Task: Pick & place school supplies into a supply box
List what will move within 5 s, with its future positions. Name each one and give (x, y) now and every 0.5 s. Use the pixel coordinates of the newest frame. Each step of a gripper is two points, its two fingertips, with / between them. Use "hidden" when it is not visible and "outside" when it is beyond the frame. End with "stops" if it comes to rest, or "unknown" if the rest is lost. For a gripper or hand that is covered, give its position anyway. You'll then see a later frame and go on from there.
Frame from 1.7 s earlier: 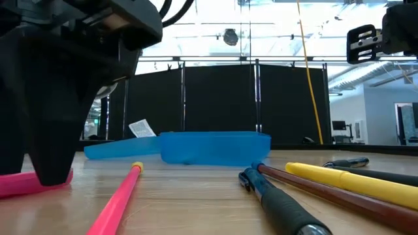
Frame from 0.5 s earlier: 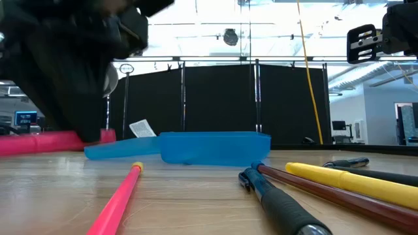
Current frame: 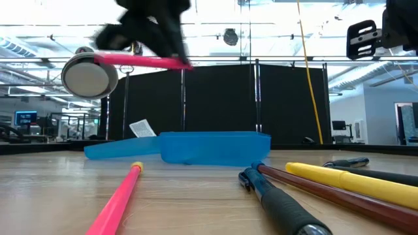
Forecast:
pink highlighter: (144, 61) (181, 103) (210, 139) (209, 153) stops
robot's left gripper: (192, 69)/(197, 66) (213, 110)/(217, 108) (229, 142)/(233, 141) (220, 153)/(231, 152) (216, 96)/(232, 89) (166, 5)/(167, 4) (152, 59)/(152, 58) (172, 88)/(171, 88) (198, 50)/(184, 49) (195, 89)/(145, 105) (182, 141)/(144, 151)
robot's right gripper: (396, 14)/(396, 14) (395, 15)/(395, 15) (395, 10)/(395, 10) (395, 10)/(395, 10) (396, 10)/(396, 10) (398, 30)/(398, 30) (373, 30)/(373, 30) (372, 22)/(372, 22) (372, 18)/(372, 18) (372, 21)/(372, 21) (367, 24)/(367, 24)

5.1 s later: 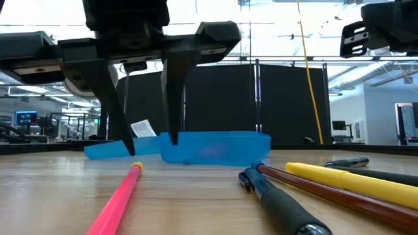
pink pencil with yellow eraser: (119, 201) (180, 203) (188, 204) (173, 199) (218, 166) (195, 130) (195, 132) (197, 135) (204, 143) (211, 150) (216, 155)
black pen with rubber grip: (281, 204) (294, 205) (289, 205) stops
robot's left gripper: (180, 141)/(141, 151) (172, 168)/(131, 176) (141, 196)/(116, 198) (137, 188)/(133, 189) (161, 144)/(158, 144) (192, 92)/(191, 92) (206, 94)/(206, 94) (214, 118)/(213, 118) (224, 126)/(222, 127) (226, 145)/(222, 145) (230, 124)/(217, 125)
robot's right gripper: (367, 24)/(367, 24) (367, 24)/(367, 24) (367, 25)/(367, 25) (367, 25)/(367, 25) (367, 24)/(367, 24) (367, 25)/(367, 25) (369, 39)/(369, 39) stops

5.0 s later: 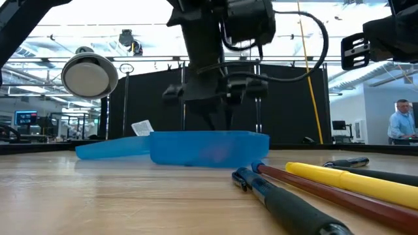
robot's left gripper: (230, 124)/(217, 125) (185, 3)/(184, 3) outside (102, 15)/(102, 14) (100, 26)/(99, 26) (104, 31)/(102, 30) (103, 48)/(102, 47) (105, 60)/(103, 60) (106, 63)/(105, 63) stops
robot's right gripper: (370, 41)/(370, 41) (369, 38)/(369, 38) (368, 30)/(368, 30) (348, 44)/(348, 44) (309, 10)/(309, 10) outside (221, 73)/(223, 76) (203, 25)/(228, 49) (252, 84)/(268, 93) (247, 122)/(277, 137) (261, 158)/(292, 163)

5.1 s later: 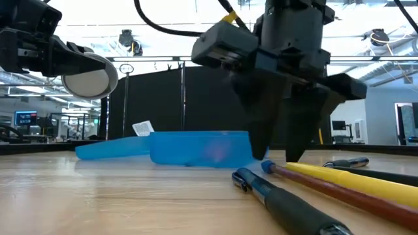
pink pencil with yellow eraser: (216, 155) (216, 155) (216, 155) (216, 155) (216, 155) (216, 155) (216, 155) (216, 155) (216, 155) (216, 155) (203, 141)
brown pencil with blue eraser: (342, 195) (343, 186) (343, 183) (342, 183) (342, 184) (304, 141) (265, 97) (228, 68) (198, 96) (189, 125) (196, 147)
robot's right gripper: (270, 158)/(299, 161) (273, 178)/(293, 179) (250, 167)/(272, 168) (251, 166)/(273, 169) (267, 169)/(284, 171) (264, 181)/(265, 181) (217, 94)/(219, 95) (194, 61)/(195, 62) (200, 80)/(201, 80) (212, 115)/(212, 115) (219, 134)/(220, 135)

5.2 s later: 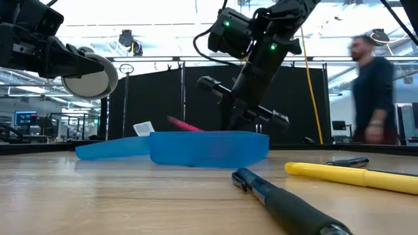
pink pencil with yellow eraser: (195, 131) (184, 141) (188, 153) stops
robot's left gripper: (105, 66)/(103, 65) (105, 66)/(103, 65) (105, 66)/(103, 65) (104, 68)/(103, 68) (106, 67)/(105, 66) (108, 62)/(106, 61) (112, 59)/(111, 58) outside outside (206, 70)/(206, 70) (275, 73)/(306, 58)
robot's right gripper: (222, 139)/(223, 140) (207, 133)/(211, 137) (198, 113)/(203, 118) outside outside (319, 47)/(319, 47) (332, 63)/(332, 63) (342, 81)/(342, 81) (401, 78)/(401, 78) (412, 79)/(412, 79) (412, 79)/(412, 79)

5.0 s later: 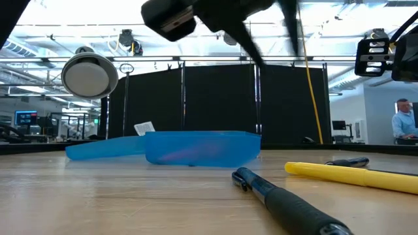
black pen with rubber grip: (289, 205) (289, 205) (289, 205) (289, 205) (289, 205) (289, 205) (267, 205) (240, 205) (208, 204) (159, 201) (129, 200)
robot's left gripper: (275, 73)/(306, 58) (272, 84)/(310, 67) (382, 25)/outside (344, 16)/outside (248, 43)/(252, 42) (254, 122)/(310, 104) (213, 158)/(277, 151) (199, 184)/(261, 185) (207, 187)/(222, 188) (214, 179)/(227, 180) (202, 148)/(214, 148)

